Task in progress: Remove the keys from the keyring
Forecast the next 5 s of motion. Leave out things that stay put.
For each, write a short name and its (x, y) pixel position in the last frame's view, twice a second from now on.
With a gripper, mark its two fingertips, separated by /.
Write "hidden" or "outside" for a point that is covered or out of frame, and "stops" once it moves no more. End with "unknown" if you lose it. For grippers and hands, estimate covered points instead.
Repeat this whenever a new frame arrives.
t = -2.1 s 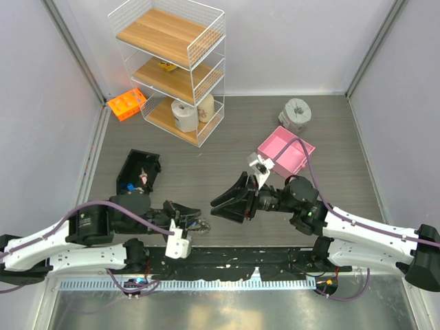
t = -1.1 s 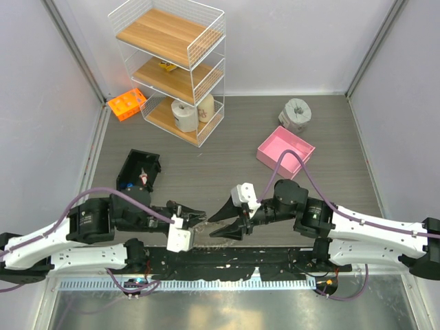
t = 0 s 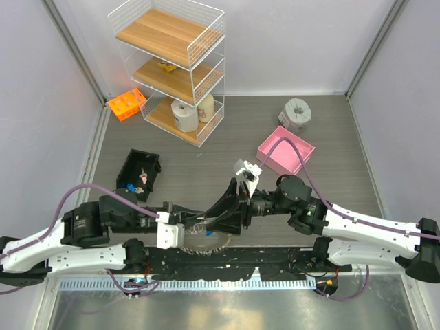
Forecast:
large metal keyring with small rings: (204, 238) (209, 223) (216, 219) (216, 221) (219, 220) (217, 221) (220, 229) (220, 228) (221, 225) (220, 230) (218, 231)
blue key: (208, 232) hidden hidden (217, 212) (214, 218) hidden hidden hidden (218, 219) hidden (219, 218)
robot's left gripper: (206, 217)/(206, 218) (212, 213)/(212, 214) (215, 208)/(215, 209) (214, 206)/(215, 207) (216, 211)/(216, 212) (216, 213)/(217, 214) (216, 214)/(216, 215) (217, 216)/(217, 217) (217, 217)/(218, 217) (218, 217)/(218, 218) (217, 221)/(218, 221)
robot's right gripper: (206, 227)/(205, 215) (213, 225)/(213, 214) (226, 219)/(227, 204) (223, 218)/(226, 206) (220, 212)/(222, 203) (219, 212)/(222, 203) (223, 216)/(225, 206) (219, 220)/(220, 211) (220, 217)/(220, 217) (222, 218)/(222, 218) (222, 222)/(222, 222)

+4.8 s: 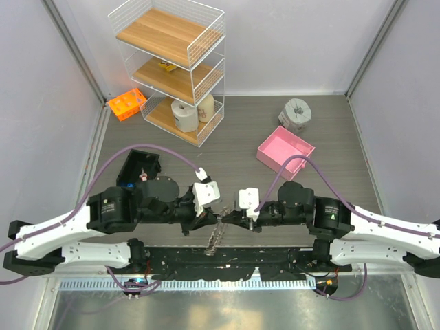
large metal keyring with small rings: (218, 231) (219, 231) (226, 230) (225, 229) (227, 228) (226, 226) (224, 224) (225, 230) (221, 233) stops
blue key: (219, 218) hidden hidden hidden hidden hidden (213, 228) (211, 227) (211, 226) hidden hidden
robot's right gripper: (222, 220)/(222, 220) (223, 222)/(223, 222) (226, 221)/(225, 221) (226, 221)/(226, 221) (229, 220)/(228, 214) (239, 215)/(240, 208) (229, 214)/(231, 207) (221, 220)/(222, 214) (220, 223)/(221, 217) (220, 223)/(220, 215) (217, 220)/(217, 220)

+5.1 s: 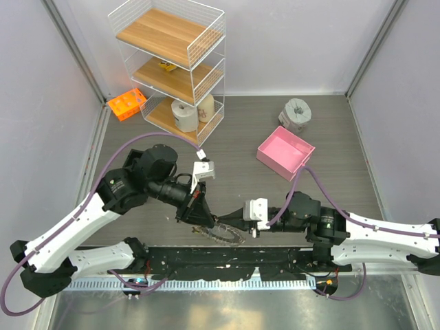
robot's right gripper: (217, 220)/(217, 220) (217, 222)/(217, 222) (215, 227)/(215, 227) (219, 228)/(218, 223) (231, 221)/(232, 211) (224, 225)/(224, 216) (219, 226)/(219, 221) (217, 225)/(217, 220) (217, 227)/(217, 221) (217, 228)/(216, 220) (213, 227)/(212, 221)

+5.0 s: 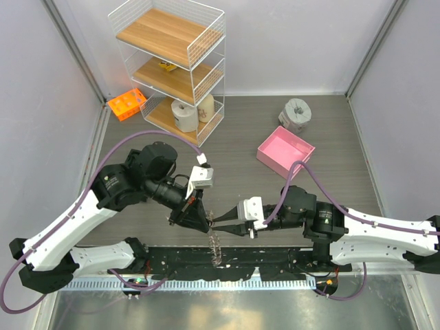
large metal keyring with small rings: (213, 239) (217, 241) (217, 234) (214, 232) (211, 234) (213, 234) (213, 236) (212, 235) (216, 231) (224, 225) (227, 223)
blue key: hidden (208, 233) (209, 227) (210, 224) (211, 225) (207, 225) hidden (205, 228) hidden (213, 214) hidden
robot's left gripper: (209, 229)/(209, 230) (208, 228)/(208, 229) (207, 227)/(207, 228) (206, 225)/(206, 226) (204, 223)/(204, 224) (206, 224)/(206, 225) (206, 227)/(206, 227) (203, 224)/(203, 224) (201, 221)/(201, 222) (211, 219)/(211, 220) (216, 218)/(216, 219)
robot's right gripper: (213, 227)/(212, 221) (213, 224)/(213, 224) (215, 220)/(215, 220) (213, 220)/(213, 220) (213, 222)/(213, 222) (210, 223)/(210, 223) (210, 223)/(210, 223) (210, 219)/(210, 219) (215, 212)/(215, 212) (224, 209)/(224, 209) (229, 208)/(229, 208)

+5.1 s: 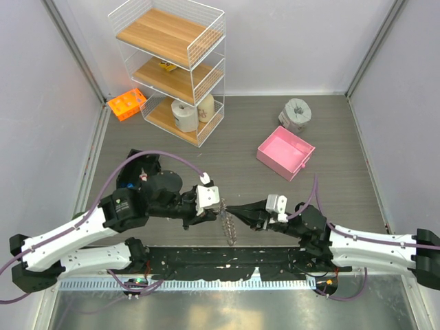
large metal keyring with small rings: (228, 222) (223, 218) (220, 224) (218, 231) (212, 235) (211, 240) (214, 240) (215, 241) (216, 234) (221, 224) (217, 229)
blue key: hidden (216, 211) (212, 218) (206, 229) (202, 241) hidden (204, 237) (205, 237) (206, 230) hidden hidden
robot's left gripper: (216, 217)/(216, 218) (211, 213)/(211, 214) (210, 215)/(210, 215) (206, 224)/(206, 224) (205, 230)/(205, 231) (205, 231)/(205, 232) (206, 230)/(206, 231) (207, 231)/(207, 232) (207, 225)/(207, 226) (209, 216)/(209, 216) (208, 220)/(208, 221)
robot's right gripper: (227, 206)/(227, 206) (222, 202)/(222, 202) (219, 202)/(222, 194) (221, 212)/(224, 195) (218, 224)/(217, 210) (215, 230)/(212, 218) (212, 230)/(210, 224) (210, 227)/(210, 227) (212, 218)/(212, 218) (219, 205)/(221, 202) (222, 203)/(225, 191)

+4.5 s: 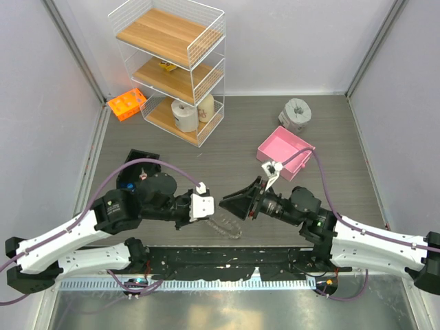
large metal keyring with small rings: (222, 223) (216, 229) (212, 235) (215, 235) (216, 233) (221, 225) (212, 234) (207, 236) (208, 232) stops
robot's right gripper: (220, 203)/(223, 198) (221, 206)/(224, 193) (219, 221)/(219, 210) (214, 224)/(212, 215) (213, 221)/(213, 221) (218, 208)/(218, 208) (220, 207)/(222, 195) (221, 218)/(220, 207) (215, 230)/(214, 221) (212, 223)/(212, 215) (217, 223)/(218, 212)

